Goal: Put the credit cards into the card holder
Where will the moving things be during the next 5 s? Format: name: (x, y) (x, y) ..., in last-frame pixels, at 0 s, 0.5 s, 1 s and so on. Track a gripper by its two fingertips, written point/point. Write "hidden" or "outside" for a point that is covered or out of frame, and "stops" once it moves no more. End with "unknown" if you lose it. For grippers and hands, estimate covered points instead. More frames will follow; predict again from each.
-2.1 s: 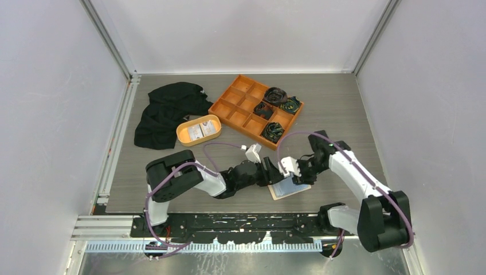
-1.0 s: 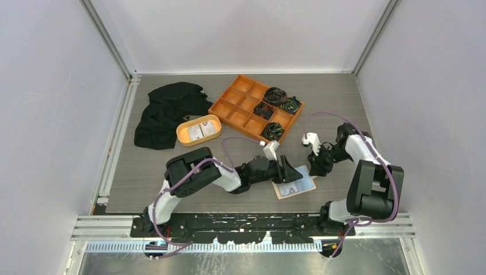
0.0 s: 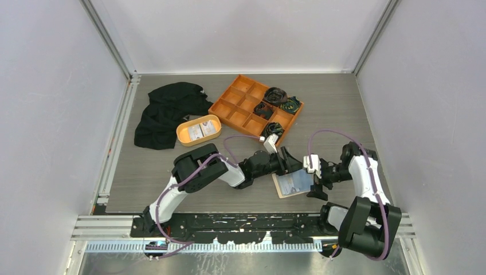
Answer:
oval orange tray: (199, 130) (199, 130) (199, 130) (199, 130) (199, 130) (199, 130) (199, 130) (199, 131) (210, 140) (243, 157) (245, 157)
silver credit card: (208, 128) (208, 128) (208, 128) (208, 128) (208, 128) (208, 128) (208, 128) (208, 129) hidden (254, 163) (255, 161)
silver credit card: (195, 132) (195, 132) (195, 132) (195, 132) (195, 132) (195, 132) (195, 133) (195, 133) (205, 140) (238, 156) (241, 156)
robot's left gripper: (299, 168)/(305, 166) (300, 163)/(306, 161) (299, 161)/(306, 158) (297, 160)/(305, 157) (292, 157)/(300, 157) (256, 156)/(268, 161) (196, 131)/(213, 132) (208, 126)/(212, 126) (227, 145)/(229, 145) (261, 160)/(266, 160) (219, 137)/(233, 139)
robot's right gripper: (306, 195)/(307, 173) (300, 191)/(302, 170) (297, 189)/(300, 171) (298, 185)/(305, 169) (299, 176)/(307, 162) (300, 169)/(309, 151) (282, 154)/(287, 141) (277, 153)/(284, 141) (276, 153)/(283, 142) (273, 148)/(282, 140) (272, 142)/(283, 138)

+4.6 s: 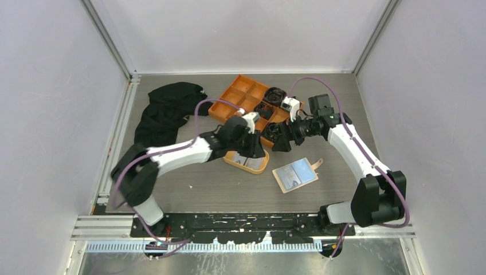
silver credit card: (241, 157) (241, 155) (242, 154) (238, 165) (240, 166) (241, 169) stops
robot's left gripper: (259, 153)/(265, 154) (216, 140)/(229, 142) (226, 150)/(227, 150) (226, 166)/(226, 166) (226, 167)/(227, 167) (228, 170)/(229, 169) (228, 170)/(229, 170) (231, 170)/(231, 169) (232, 169)/(235, 168) (231, 168)/(235, 165) (223, 168)/(228, 166)
robot's right gripper: (273, 148)/(283, 140) (272, 143)/(282, 140) (263, 147)/(271, 145) (246, 153)/(255, 152) (242, 161)/(252, 160) (238, 167)/(246, 166) (234, 165)/(239, 165) (237, 168)/(243, 168) (237, 166)/(242, 166) (239, 162)/(244, 164) (245, 161)/(247, 161)

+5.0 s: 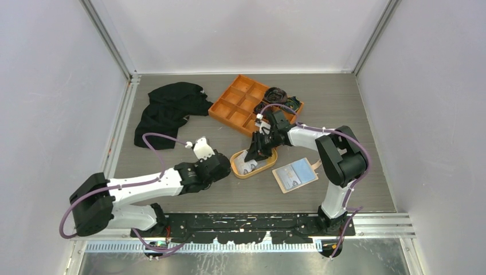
oval orange tray: (254, 162) (254, 161) (254, 161) (254, 162) (254, 162) (254, 161) (255, 160) (247, 158) (241, 155) stops
silver credit card: (255, 160) (256, 157) (259, 154) (260, 152) (258, 154) (252, 161) (241, 166) (231, 173) (235, 182) (256, 182) (267, 182)
silver credit card: hidden hidden (256, 160) (256, 161) (257, 161) (257, 160) (257, 160) (249, 157) (244, 155) stops
robot's left gripper: (223, 169)/(227, 166) (229, 173)/(238, 172) (247, 171)/(254, 173) (254, 164)/(259, 167) (254, 153)/(257, 155) (259, 152)/(259, 152) (239, 164)/(239, 164) (225, 171)/(225, 172) (232, 177)/(232, 177) (259, 179)/(260, 180) (269, 178)/(269, 178)
robot's right gripper: (245, 161)/(248, 161) (255, 159)/(255, 159) (260, 153)/(260, 153) (261, 151)/(261, 151) (262, 152)/(261, 152) (263, 158)/(263, 154) (280, 168)/(284, 151) (274, 167)/(276, 161) (264, 159)/(268, 152) (307, 162)/(316, 158) (299, 171)/(304, 168)

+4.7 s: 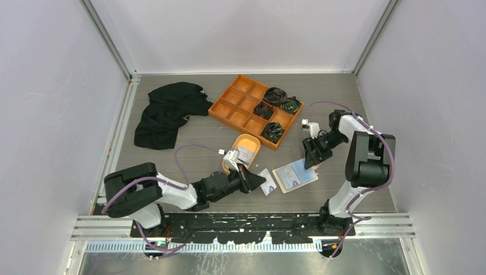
tan card holder with blue pockets: (295, 175) (282, 184) (271, 191) (270, 189) (269, 188) stops
oval orange tray: (241, 155) (241, 155) (241, 155) (241, 155) (241, 155) (241, 155) (241, 155) (234, 151) (224, 144) stops
silver credit card: (267, 182) (267, 182) (266, 184) (249, 183) (231, 181) (240, 185) (256, 189) (245, 190) (246, 195) (259, 189) (263, 186)
silver credit card: (237, 165) (237, 165) (237, 165) (237, 165) (237, 165) (237, 165) (237, 165) (229, 160) (217, 150) stops
silver credit card: (244, 155) (244, 155) (244, 155) (244, 155) (244, 155) (244, 155) (244, 155) (237, 152) (228, 144) stops
robot's left gripper: (265, 178)/(265, 178) (269, 176)/(269, 176) (264, 179)/(264, 179) (252, 173)/(253, 173) (228, 176)/(229, 176) (237, 184)/(237, 184) (255, 188)/(255, 188) (231, 182)/(231, 182) (239, 190)/(239, 191) (262, 180)/(262, 180) (265, 181)/(265, 181)
robot's right gripper: (305, 168)/(313, 164) (291, 175)/(293, 174) (284, 171)/(290, 160) (282, 206)/(281, 205) (269, 208)/(268, 207) (274, 198)/(273, 197) (278, 179)/(277, 175) (243, 170)/(243, 169) (251, 153)/(252, 149) (291, 189)/(289, 171) (295, 193)/(290, 174)

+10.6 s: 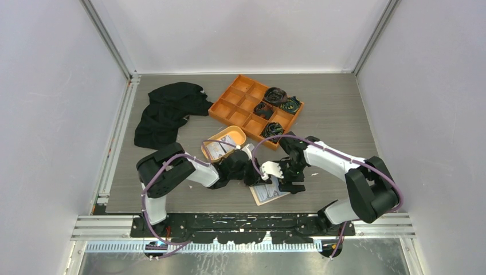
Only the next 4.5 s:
silver credit card: (264, 188) (264, 188) hidden hidden hidden (270, 185) (270, 185) (271, 183) (273, 180) (274, 179)
robot's left gripper: (270, 183)/(271, 182) (270, 183)/(271, 182) (270, 183)/(271, 182) (270, 182)/(272, 182) (266, 182)/(269, 181) (256, 181)/(259, 181) (236, 179)/(241, 180) (228, 183)/(234, 186) (232, 196)/(238, 198) (239, 193)/(247, 195)
robot's right gripper: (293, 193)/(287, 177) (274, 189)/(272, 185) (260, 189)/(260, 189) (267, 189)/(267, 189) (274, 187)/(274, 187) (278, 187)/(278, 186) (270, 194)/(265, 180) (263, 186)/(262, 184) (269, 179)/(269, 174) (277, 169)/(282, 162)

